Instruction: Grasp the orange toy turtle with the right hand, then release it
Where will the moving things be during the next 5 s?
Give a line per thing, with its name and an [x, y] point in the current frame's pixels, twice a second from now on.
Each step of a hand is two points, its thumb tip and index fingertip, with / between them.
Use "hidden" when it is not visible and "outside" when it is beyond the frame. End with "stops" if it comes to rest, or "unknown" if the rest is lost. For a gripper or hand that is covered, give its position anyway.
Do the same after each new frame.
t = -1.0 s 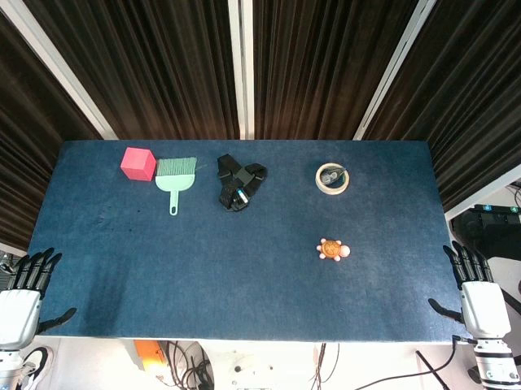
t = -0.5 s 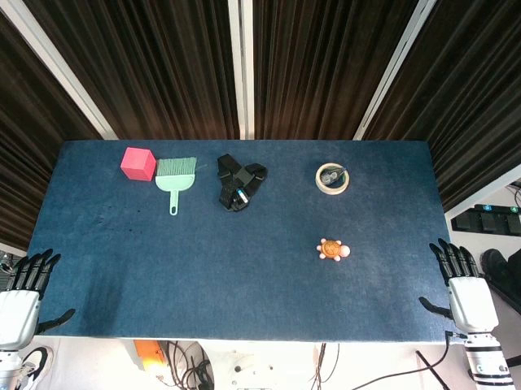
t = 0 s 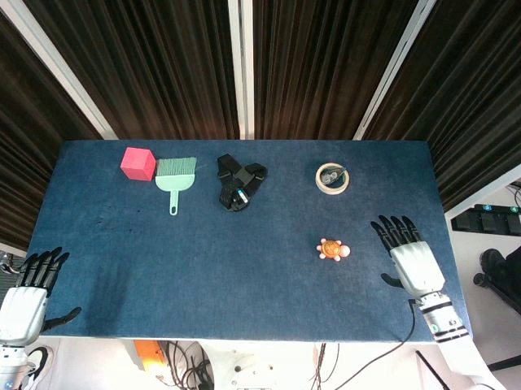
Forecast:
right robot hand: [382, 275]/[371, 222] [346, 263]/[331, 217] [334, 257]/[323, 223] [333, 255]/[328, 234] [332, 257]/[327, 238] [334, 261]/[326, 226] [335, 262]/[329, 228] [332, 258]/[329, 237] [331, 256]/[329, 238] [333, 259]/[329, 240] [330, 261]/[326, 241]

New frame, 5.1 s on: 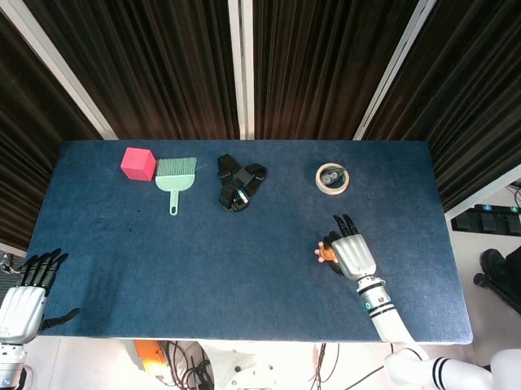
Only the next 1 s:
right robot hand: [330, 262]/[326, 241] [330, 260]/[328, 245] [345, 263]/[339, 214]

